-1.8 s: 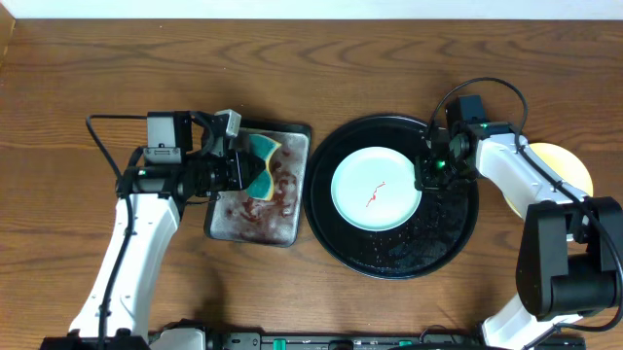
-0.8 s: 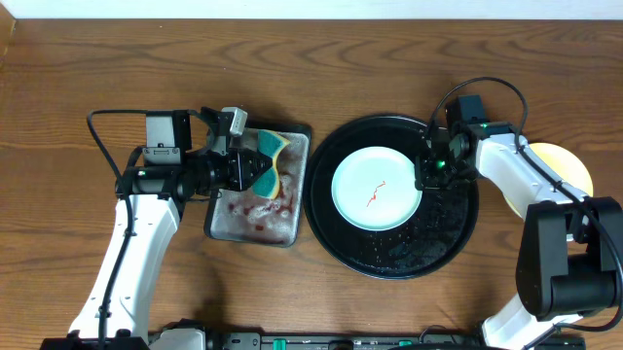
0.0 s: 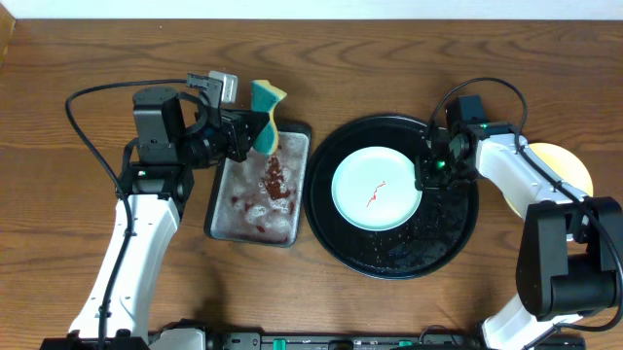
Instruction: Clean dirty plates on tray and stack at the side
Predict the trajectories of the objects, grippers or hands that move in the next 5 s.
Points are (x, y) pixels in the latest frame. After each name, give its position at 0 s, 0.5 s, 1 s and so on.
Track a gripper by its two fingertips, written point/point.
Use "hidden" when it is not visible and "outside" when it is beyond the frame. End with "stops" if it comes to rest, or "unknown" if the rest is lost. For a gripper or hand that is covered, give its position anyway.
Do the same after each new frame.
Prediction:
green and yellow sponge: (266, 117) (266, 121) (273, 170) (302, 178) (367, 182) (367, 191) (378, 171) (365, 188) (358, 176) (374, 177) (356, 189)
pale mint plate: (376, 189) (377, 188) (377, 189) (375, 191) (371, 198) stops
robot's left gripper: (270, 107)/(272, 108) (270, 111)/(272, 112) (279, 159)/(281, 159) (311, 162)/(313, 163) (379, 176)/(382, 177) (365, 192)/(367, 193) (397, 170)/(399, 171) (370, 191)/(372, 192) (378, 164)/(380, 164) (387, 176)/(391, 178) (358, 185)/(361, 185)
robot's right gripper: (418, 185)/(418, 185) (418, 184)/(418, 184) (417, 188)/(417, 188) (413, 191)/(413, 191) (407, 195)/(407, 195) stops

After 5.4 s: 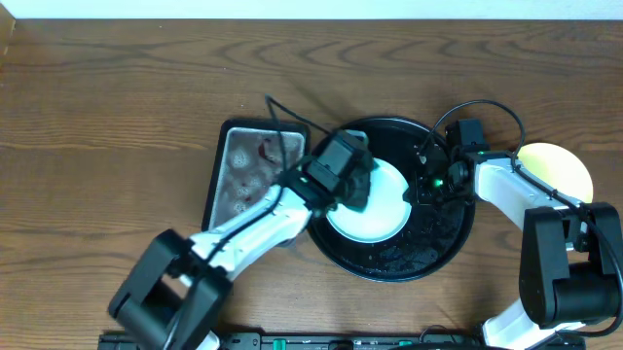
green and yellow sponge: (357, 183) (352, 181) (338, 175) (297, 173) (269, 182) (270, 191) (268, 193) (267, 194) (265, 197) (266, 194) (268, 191)
pale mint plate: (367, 200) (366, 200) (366, 200) (379, 186) (398, 165) (412, 155) (407, 153) stops
robot's left gripper: (369, 176)/(372, 176) (370, 194)/(374, 196) (357, 166)/(360, 167) (285, 160)/(288, 160) (272, 166)/(275, 166) (266, 177)/(283, 178) (259, 182)/(287, 184) (271, 191)/(273, 191) (261, 170)/(288, 172) (274, 173)/(277, 173) (263, 158)/(289, 160)
robot's right gripper: (406, 199)/(406, 199) (405, 199)/(405, 199) (405, 199)/(405, 199) (406, 198)/(406, 198) (453, 158)/(453, 158) (459, 143)/(459, 143) (438, 138)/(438, 138) stops

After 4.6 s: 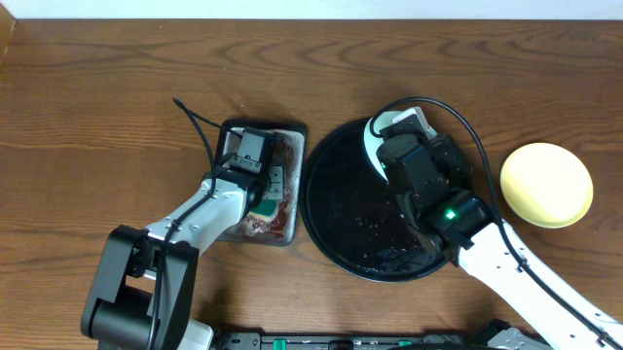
pale mint plate: (403, 151) (403, 151) (403, 151) (403, 151) (409, 134) (412, 122) (429, 145) (498, 161) (554, 171) (550, 177) (545, 184)
robot's left gripper: (274, 172)/(276, 172) (262, 160)/(288, 162) (263, 186)/(288, 188) (270, 192)/(283, 193) (259, 178)/(293, 179) stops
robot's right gripper: (440, 138)/(440, 138) (440, 138)/(440, 138) (440, 138)/(440, 138) (440, 138)/(440, 138) (444, 125)/(444, 125) (445, 114)/(445, 114) (454, 138)/(454, 138) (544, 169)/(544, 169) (591, 211)/(591, 211) (587, 217)/(587, 217) (562, 184)/(572, 206)

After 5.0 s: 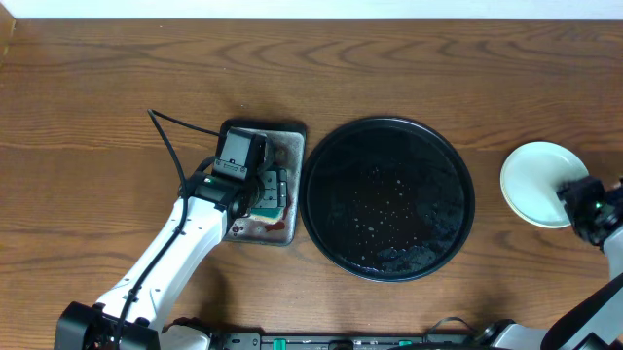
robot's left gripper: (257, 178)/(292, 180) (227, 170)/(264, 165) (207, 193)/(245, 185) (183, 200)/(234, 199) (181, 205)/(233, 204) stops
robot's right gripper: (562, 184)/(572, 206) (449, 165)/(486, 177) (441, 169)/(488, 169) (470, 194)/(529, 189) (472, 206)/(532, 201) (467, 229)/(524, 225) (467, 193)/(529, 184) (461, 194)/(522, 183) (445, 204)/(497, 195) stops

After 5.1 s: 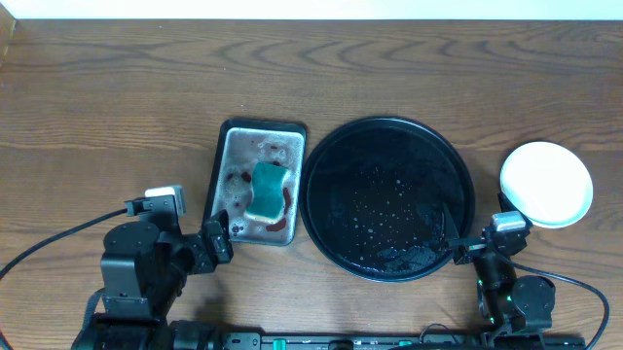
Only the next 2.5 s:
robot's left gripper: (181, 206)/(233, 206) (173, 215)/(222, 211) (162, 182)/(215, 184) (175, 193)/(224, 193) stops

